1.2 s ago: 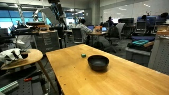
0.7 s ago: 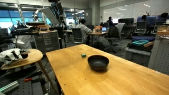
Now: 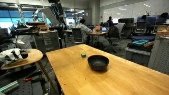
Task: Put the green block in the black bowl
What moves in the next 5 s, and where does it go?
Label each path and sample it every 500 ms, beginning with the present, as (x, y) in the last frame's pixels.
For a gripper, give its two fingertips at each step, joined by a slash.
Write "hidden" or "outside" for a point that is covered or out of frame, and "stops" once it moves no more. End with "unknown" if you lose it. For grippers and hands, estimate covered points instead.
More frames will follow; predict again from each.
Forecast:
gripper: (62, 21)/(58, 19) (65, 25)/(61, 24) (71, 30)/(68, 28) (77, 35)/(73, 34) (81, 39)/(76, 38) (83, 44)/(78, 42) (84, 48)/(79, 46) (86, 51)/(81, 49) (87, 54)/(82, 52) (87, 56)/(82, 53) (85, 56)/(83, 55)

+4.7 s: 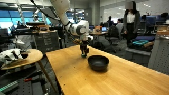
green block: (84, 56) (84, 56) (83, 55) (84, 50) (87, 46) (91, 44) (93, 47) (93, 52) (95, 57) (97, 61) (98, 65)
gripper: (86, 56)/(83, 54) (85, 56)/(83, 55) (85, 55)/(83, 54) (86, 51)/(84, 49) (89, 45)/(87, 44) (93, 44)/(91, 43) (95, 47)/(93, 46) (95, 53)/(94, 51) (98, 59)/(97, 57) (99, 62)/(97, 59) (101, 60)/(97, 55)

